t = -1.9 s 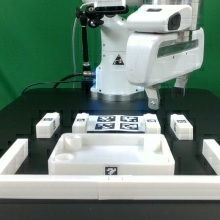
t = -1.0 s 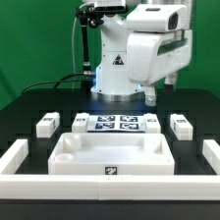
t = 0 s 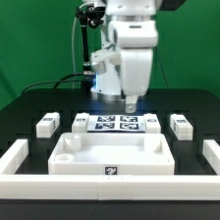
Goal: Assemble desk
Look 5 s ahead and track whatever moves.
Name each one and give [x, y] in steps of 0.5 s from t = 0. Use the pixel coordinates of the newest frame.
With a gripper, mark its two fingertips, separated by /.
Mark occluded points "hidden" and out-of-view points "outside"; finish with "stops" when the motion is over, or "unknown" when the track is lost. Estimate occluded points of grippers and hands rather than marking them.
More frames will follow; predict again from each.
white square tabletop: [111, 155] [111, 155] [111, 155] [111, 155] [113, 155] [115, 156] [133, 160] [157, 163] stops
gripper: [133, 108]/[128, 98] [109, 128]/[107, 117] [114, 144]/[114, 131] [114, 145]/[114, 135] [114, 140]/[114, 139] [114, 140]/[114, 139] [131, 144]/[131, 143] [152, 146]/[151, 145] [150, 147]/[150, 146] [151, 152]/[148, 141] [151, 154]/[147, 140]

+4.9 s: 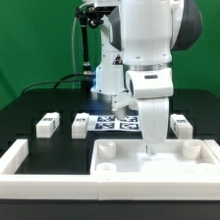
gripper: [151, 154]/[147, 140] [152, 150]/[150, 136] [177, 124]/[187, 114] [180, 123]/[200, 115] [180, 122]/[212, 119] [179, 122]/[211, 119] [178, 119]/[210, 116] [176, 122]/[207, 120] [175, 126]/[206, 124] [173, 128]/[203, 126] [177, 129]/[202, 127]

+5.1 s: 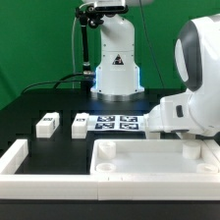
white table leg with tags: [184, 126] [185, 126] [184, 121] [183, 105] [182, 90] [189, 85] [198, 83] [208, 87] [216, 120] [211, 120] [212, 124]
gripper: [178, 129]/[201, 127] [183, 129]/[196, 128] [182, 123]/[195, 122] [177, 84]/[191, 82] [179, 83]/[195, 81] [176, 57]/[193, 55] [182, 56]/[200, 54] [200, 54]/[218, 53] [208, 82]/outside [203, 89]/outside [203, 96]/outside

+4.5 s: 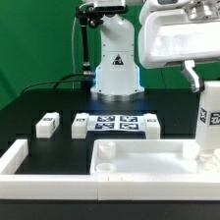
white table leg with tags: [211, 120] [212, 124] [213, 128] [214, 130] [212, 129] [212, 131] [211, 136] stops
gripper: [203, 89]/outside [203, 96]/outside [205, 96]/outside [208, 100]/outside [207, 100]/outside [205, 99]/outside [204, 106]/outside [203, 107]/outside [194, 108]/outside [193, 108]/outside [190, 112]/outside

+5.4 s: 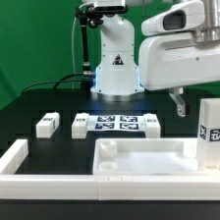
gripper: [189, 114]/outside [189, 113]/outside [200, 111]/[218, 109] [204, 110]/outside [211, 111]/outside [210, 109]/outside [208, 109]/outside [201, 112]/outside [201, 116]/outside [206, 115]/outside [207, 113]/outside

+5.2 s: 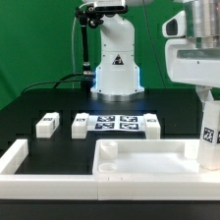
white table leg with tags: [213, 137] [211, 139] [211, 139] [211, 139] [211, 139] [209, 139] [210, 139] [209, 139] [211, 139] stops
gripper: [212, 113]/outside outside [207, 111]/outside [204, 113]/outside [189, 119]/outside [199, 117]/outside [201, 116]/outside [201, 114]/[218, 115] [209, 113]/[218, 116] [198, 113]/outside [194, 116]/outside

